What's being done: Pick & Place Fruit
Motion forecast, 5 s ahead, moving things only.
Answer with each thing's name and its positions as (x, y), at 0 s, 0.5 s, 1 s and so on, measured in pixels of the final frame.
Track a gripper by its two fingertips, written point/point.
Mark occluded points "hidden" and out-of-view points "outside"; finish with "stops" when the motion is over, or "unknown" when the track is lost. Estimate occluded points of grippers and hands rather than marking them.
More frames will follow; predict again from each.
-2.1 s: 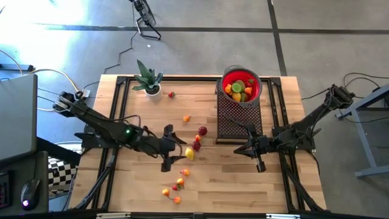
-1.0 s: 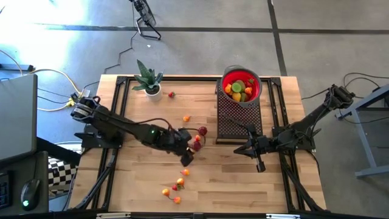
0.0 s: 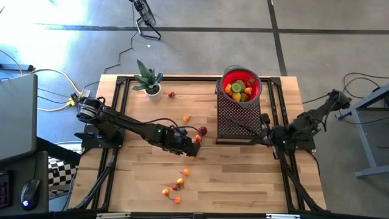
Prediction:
robot's left gripper: (185, 150)/(194, 152) (196, 147)/(204, 149) (197, 149)/(207, 151) (191, 149)/(201, 152) (182, 150)/(192, 154) (180, 152)/(190, 155) (186, 154)/(196, 156) (188, 151)/(198, 152) (189, 148)/(198, 149) (193, 155)/(202, 158) (206, 147)/(209, 158)
robot's right gripper: (250, 142)/(250, 142) (256, 145)/(256, 145) (259, 148)/(259, 148) stops

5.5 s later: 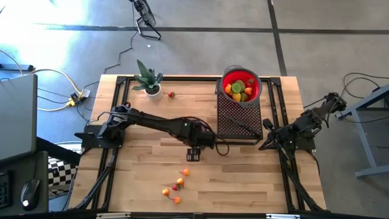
robot's left gripper: (197, 137)/(196, 148) (198, 137)/(197, 148) (198, 137)/(197, 148) (207, 138)/(207, 149) (208, 134)/(208, 145) (207, 131)/(206, 141) (208, 131)/(205, 141) (201, 133)/(197, 143) (208, 130)/(205, 140) (200, 134)/(197, 144) (197, 134)/(195, 145)
robot's right gripper: (259, 149)/(259, 149) (259, 150)/(259, 149) (257, 146)/(257, 146) (258, 145)/(258, 145) (256, 141)/(256, 141) (256, 140)/(255, 140) (255, 140)/(255, 140) (255, 140)/(255, 140) (255, 140)/(255, 140) (254, 136)/(254, 136) (254, 136)/(254, 136)

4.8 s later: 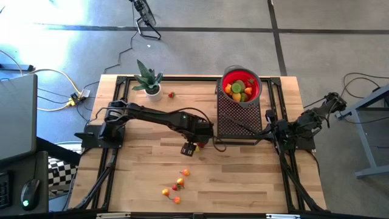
robot's left gripper: (198, 135)/(194, 145) (197, 132)/(194, 143) (196, 136)/(194, 146) (195, 142)/(192, 152) (195, 143)/(192, 153) (194, 144)/(192, 153) (194, 145)/(192, 154) stops

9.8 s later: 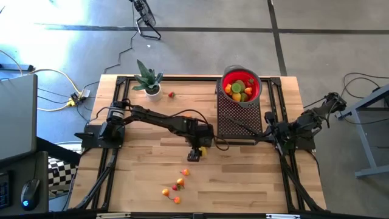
yellow lemon: (202, 151) (211, 156) (235, 129) (238, 88) (233, 78) (232, 79) stops
robot's left gripper: (203, 148)/(201, 156) (213, 153)/(211, 161) (236, 124)/(235, 134) (239, 84)/(241, 93) (230, 73)/(235, 81) (227, 75)/(232, 82) (228, 75)/(233, 82) (229, 73)/(237, 83) (228, 69)/(236, 79) (231, 74)/(238, 85) (231, 75)/(238, 86)

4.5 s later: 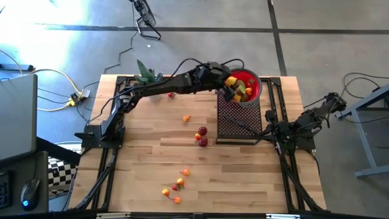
robot's left gripper: (231, 74)/(238, 85) (231, 75)/(238, 86) (231, 74)/(239, 85) (234, 83)/(238, 95) (222, 87)/(224, 101) (203, 93)/(204, 107) (191, 100)/(191, 116) (189, 105)/(187, 120) (185, 111)/(183, 125) stops

